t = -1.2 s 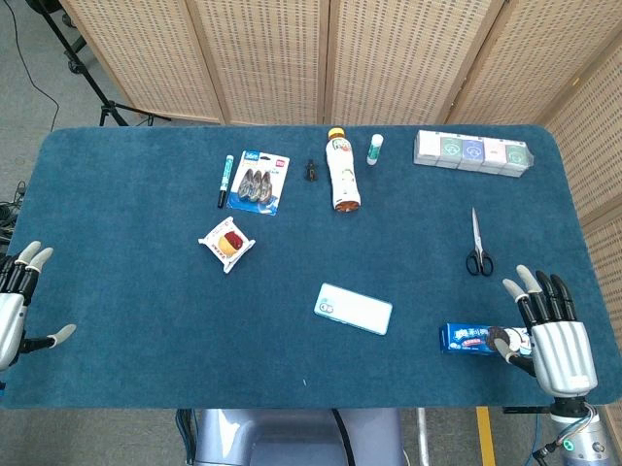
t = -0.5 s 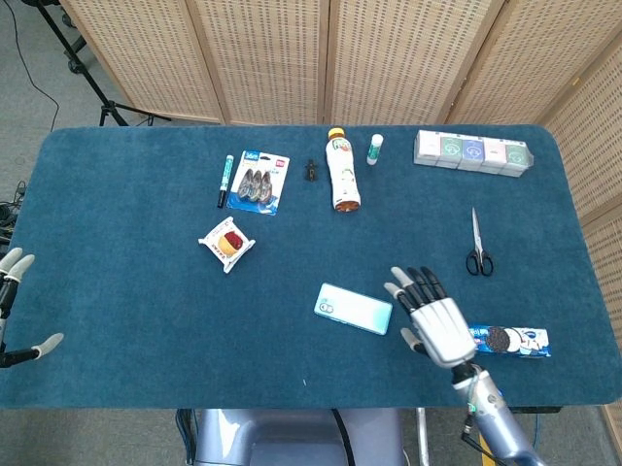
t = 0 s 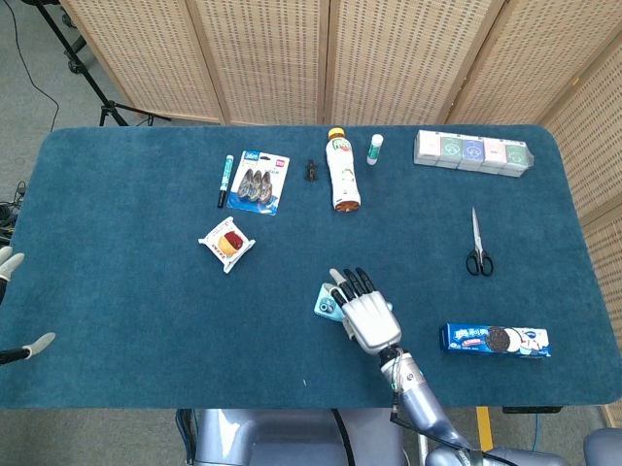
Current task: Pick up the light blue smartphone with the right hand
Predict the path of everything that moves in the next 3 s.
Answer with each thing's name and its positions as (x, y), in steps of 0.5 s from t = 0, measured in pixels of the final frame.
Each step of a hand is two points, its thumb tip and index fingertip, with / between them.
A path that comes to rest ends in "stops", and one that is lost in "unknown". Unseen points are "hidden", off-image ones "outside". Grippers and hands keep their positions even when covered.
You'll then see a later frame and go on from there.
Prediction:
light blue smartphone: (353, 309) (353, 309) (353, 309) (354, 303) (359, 292) (363, 283) (366, 275)
right robot hand: (344, 319)/(325, 284) (346, 326)/(330, 290) (349, 328)/(335, 291) (353, 320)/(340, 289) (359, 299)/(347, 277) (371, 295)/(359, 260) (386, 303)/(371, 245)

